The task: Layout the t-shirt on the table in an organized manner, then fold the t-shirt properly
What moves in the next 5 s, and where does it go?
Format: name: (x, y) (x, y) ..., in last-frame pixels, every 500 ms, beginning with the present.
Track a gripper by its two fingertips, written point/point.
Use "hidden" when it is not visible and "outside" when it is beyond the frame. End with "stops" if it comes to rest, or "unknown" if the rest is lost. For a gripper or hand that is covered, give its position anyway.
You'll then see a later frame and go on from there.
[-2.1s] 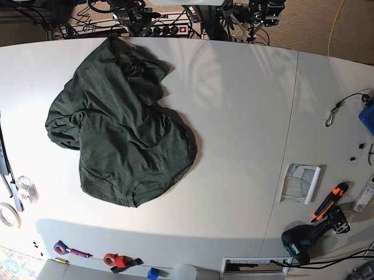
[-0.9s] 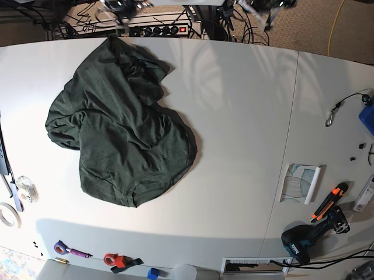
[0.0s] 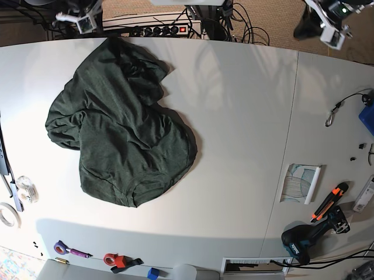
dark green t-shirt: (121, 127) (121, 127) (121, 127) (121, 127) (121, 127) (119, 126) (111, 122) (98, 116) (93, 111) (93, 107) (93, 107)
robot's left gripper: (297, 42)/(297, 42) (291, 80)/(291, 80) (293, 93)/(292, 93) (293, 93)/(292, 93) (292, 95)/(291, 94) (292, 99)/(292, 99) (281, 91)/(281, 90) (220, 75)/(212, 61) (177, 79)/(176, 64) (151, 85)/(153, 69) (139, 81)/(142, 63)
robot's right gripper: (100, 25)/(100, 26) (93, 103)/(93, 103) (173, 142)/(157, 149) (186, 163)/(167, 170) (188, 153)/(172, 159) (172, 173)/(170, 174) (123, 205)/(121, 205) (40, 171)/(38, 170) (15, 130)/(13, 129) (10, 102)/(9, 101) (10, 102)/(9, 102)

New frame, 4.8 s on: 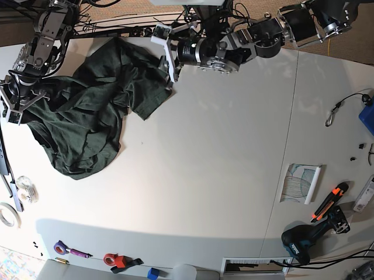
dark green t-shirt: (93, 107) (93, 107) (93, 108) (93, 108) (94, 111) (100, 121) (108, 129) (118, 131) (144, 149) (148, 189) (166, 234)
robot's left gripper: (146, 62)/(152, 45) (149, 82)/(156, 57) (152, 96)/(158, 71) (142, 86)/(147, 65) (161, 92)/(161, 91) (198, 126)/(198, 125) (220, 157)/(219, 155) (237, 166)/(237, 164) (250, 200)/(249, 199) outside outside
robot's right gripper: (10, 102)/(9, 102) (10, 102)/(9, 102) (11, 103)/(10, 102) (11, 103)/(10, 102) (4, 109)/(3, 108) outside outside (25, 127)/(24, 127) (42, 163)/(40, 163) (37, 240)/(36, 239) outside

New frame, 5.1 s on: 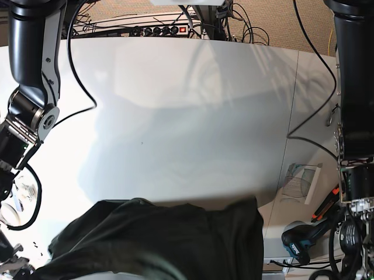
dark green t-shirt: (169, 243) (169, 209) (162, 187) (162, 160) (162, 150) (163, 146) (164, 142) stops
robot's left gripper: outside (262, 246)/(262, 245) (268, 182)/(267, 181) (268, 124)/(268, 123) (267, 99)/(266, 99) (269, 100)/(265, 95) (274, 121)/(270, 116) (342, 169)/(337, 165) (346, 149)/(340, 145) stops
robot's right gripper: outside (35, 221)/(34, 221) (36, 157)/(35, 157) (50, 111)/(49, 111) (46, 95)/(45, 95) (48, 94)/(42, 95) (36, 112)/(31, 112) outside (60, 76)/(58, 74) (58, 84)/(56, 81) (39, 86)/(36, 83)

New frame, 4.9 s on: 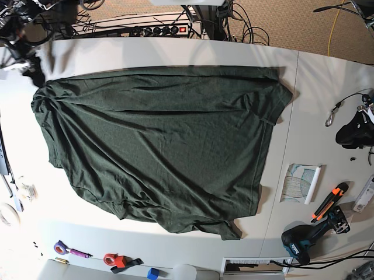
robot's left gripper: (345, 148)/(340, 144) (346, 149)/(339, 144) (333, 126)/(327, 120) (290, 86)/(283, 74) (303, 142)/(297, 130) (299, 122)/(293, 109) (300, 84)/(295, 72) (282, 77)/(277, 63) (267, 80)/(264, 65) (270, 88)/(268, 79) (281, 90)/(281, 89)
robot's right gripper: (48, 84)/(46, 80) (46, 95)/(41, 89) (58, 89)/(58, 89) (59, 89)/(58, 89) (59, 89)/(59, 89) (58, 91)/(57, 90) (58, 91)/(57, 90) (58, 91)/(57, 91) (58, 91)/(57, 91) (58, 91)/(57, 91) (58, 88)/(57, 88)

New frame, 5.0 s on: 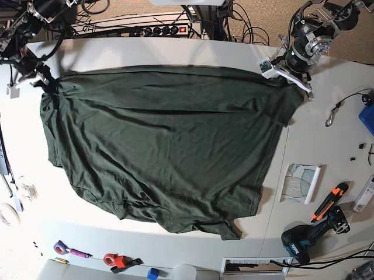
dark green t-shirt: (167, 141) (168, 129) (171, 117) (166, 132) stops
robot's left gripper: (281, 90)/(281, 89) (288, 70)/(288, 69) (303, 61)/(302, 60) (284, 95)/(283, 94) (291, 95)/(288, 90) (304, 118)/(296, 109) (315, 165)/(305, 157) (346, 177)/(334, 170) (339, 170)/(327, 163) (332, 169)/(321, 162) (300, 197)/(291, 197)
robot's right gripper: (58, 88)/(57, 88) (41, 65)/(41, 64) (45, 43)/(45, 43) (39, 73)/(38, 73) (56, 78)/(55, 77) (27, 91)/(17, 88) (6, 146)/outside (58, 173)/(50, 166) (83, 160)/(71, 156) (97, 162)/(89, 158) (94, 158)/(93, 157)

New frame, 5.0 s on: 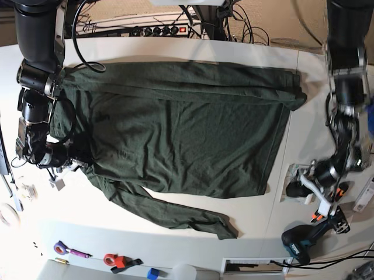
dark green t-shirt: (167, 135) (167, 135) (167, 135) (168, 135) (170, 133) (172, 132) (174, 128) (175, 124) (176, 121) stops
robot's left gripper: (300, 197)/(291, 197) (290, 193)/(282, 199) (274, 194)/(263, 198) (260, 194)/(249, 197) (266, 203)/(265, 204) (275, 195)/(274, 196) (286, 172)/(285, 172) (288, 136)/(288, 136) (285, 149)/(285, 149) (301, 158)/(294, 158) (318, 165)/(313, 164)
robot's right gripper: (94, 158)/(93, 157) (93, 158)/(92, 157) (97, 158)/(96, 158) (97, 158)/(96, 158) (86, 165)/(86, 165) (86, 178)/(86, 177) (81, 163)/(80, 163) (73, 134)/(72, 135) (69, 137)/(68, 137) (69, 139)/(58, 139) (71, 151)/(71, 151)

